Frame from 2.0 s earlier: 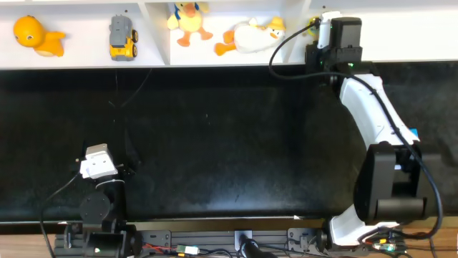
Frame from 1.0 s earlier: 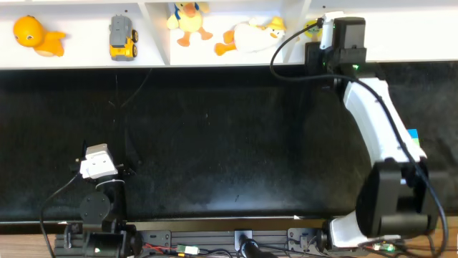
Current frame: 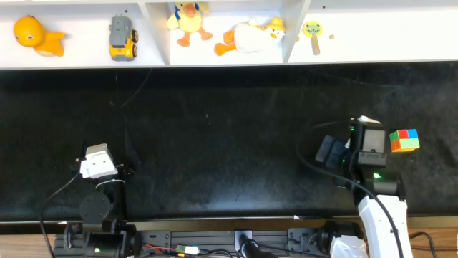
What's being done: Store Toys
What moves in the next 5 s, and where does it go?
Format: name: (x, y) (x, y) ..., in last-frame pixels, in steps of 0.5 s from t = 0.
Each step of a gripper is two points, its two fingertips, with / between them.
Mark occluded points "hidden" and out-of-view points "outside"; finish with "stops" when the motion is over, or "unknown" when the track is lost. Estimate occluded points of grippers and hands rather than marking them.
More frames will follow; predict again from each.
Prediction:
robot's right gripper: (328, 147)/(364, 158) (333, 147)/(368, 160) (338, 132)/(373, 145) (337, 141)/(375, 149) (360, 148)/(402, 155) (397, 162)/(440, 168) (411, 159)/(455, 159) (407, 159)/(448, 155) (408, 153)/(447, 150) (400, 154)/(437, 149) (392, 152)/(426, 145)

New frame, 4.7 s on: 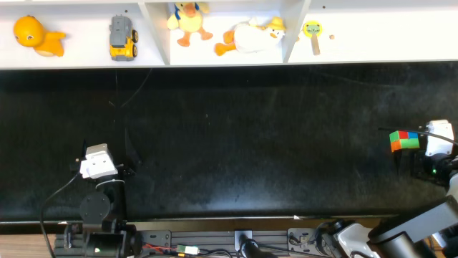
multicolored puzzle cube: (404, 140) (404, 140) (404, 140) (404, 140) (404, 140) (402, 139) (408, 119) (415, 95) (419, 72) (412, 54) (406, 37)
robot's right gripper: (397, 155)/(432, 150) (391, 150)/(425, 143) (392, 145)/(423, 141) (392, 145)/(422, 141) (388, 145)/(414, 141) (395, 141)/(412, 140) (396, 139)/(413, 138) (404, 109)/(423, 107) (412, 67)/(433, 62) (405, 50)/(424, 46) (398, 38)/(417, 34)

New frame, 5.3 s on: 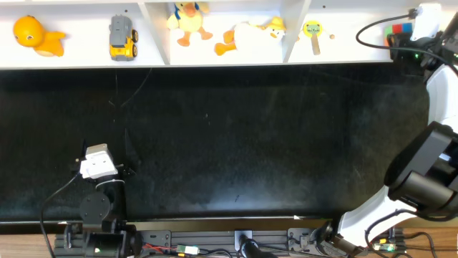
robot's right gripper: (392, 38)/(410, 34) (384, 38)/(419, 32) (387, 40)/(424, 34) (369, 64)/(408, 57) (333, 77)/(373, 71) (302, 93)/(341, 86) (311, 116)/(350, 112) (317, 124)/(356, 123) (315, 133)/(352, 132) (318, 130)/(357, 129) (320, 128)/(361, 128)

